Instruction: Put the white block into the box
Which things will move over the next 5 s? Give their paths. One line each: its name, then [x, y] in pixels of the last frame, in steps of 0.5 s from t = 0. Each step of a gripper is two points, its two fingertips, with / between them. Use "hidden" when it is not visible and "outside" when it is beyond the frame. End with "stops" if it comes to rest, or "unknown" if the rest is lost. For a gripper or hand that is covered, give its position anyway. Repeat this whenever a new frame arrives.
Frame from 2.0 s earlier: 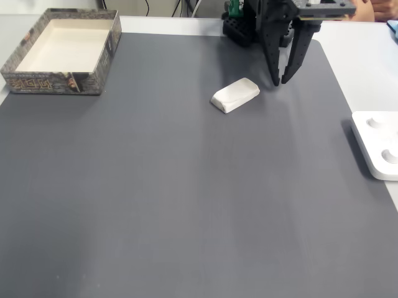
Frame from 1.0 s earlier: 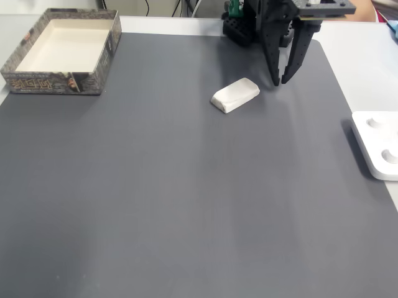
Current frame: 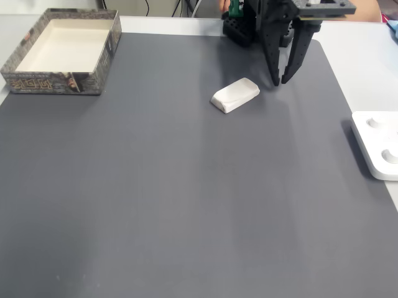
black gripper: [277, 85]/[283, 83] [272, 71]/[278, 69] [264, 60]/[271, 59] [246, 67]/[253, 66] [243, 70]/[250, 71] [244, 68]/[251, 70] [240, 65]/[251, 72] [237, 61]/[252, 74] [234, 62]/[255, 79] [233, 68]/[260, 89] [231, 71]/[260, 90]

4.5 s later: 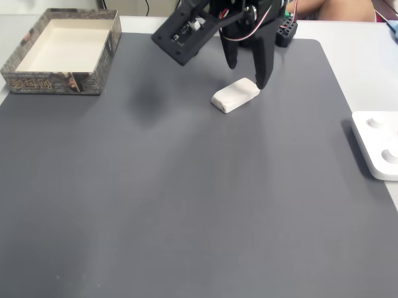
white block: [235, 95] [235, 95] [235, 95] [235, 95] [235, 95] [235, 95] [235, 95] [235, 95] [234, 95] [233, 95] [225, 77]
black gripper: [233, 68]/[260, 89] [231, 71]/[260, 90] [229, 74]/[260, 91] [226, 77]/[259, 94] [223, 83]/[254, 100] [222, 85]/[254, 103] [222, 87]/[252, 105] [223, 88]/[251, 106] [225, 88]/[246, 105] [226, 88]/[243, 104] [217, 69]/[235, 85]

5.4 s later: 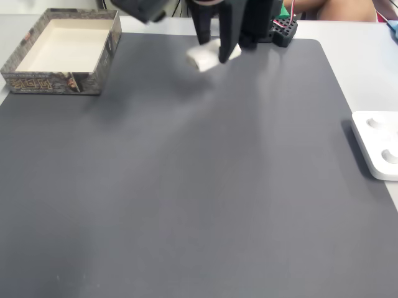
white block: [213, 54] [156, 8] [81, 3] [72, 11] [63, 18] [62, 42] [64, 54] [65, 58] stops
black gripper: [205, 47]/[223, 63] [148, 1]/[163, 16] [76, 0]/[85, 10] [62, 7]/[82, 15] [49, 14]/[79, 21] [50, 39]/[77, 44] [53, 52]/[79, 55] [53, 56]/[84, 58] [34, 44]/[85, 47] outside outside

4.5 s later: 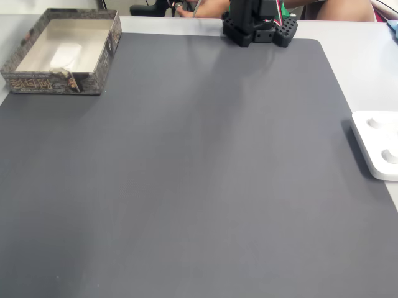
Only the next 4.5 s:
black gripper: outside outside outside [275, 50]/[283, 48] [278, 69]/[285, 67] [279, 83]/[285, 81] [272, 86]/[279, 83] [267, 86]/[273, 84] stops

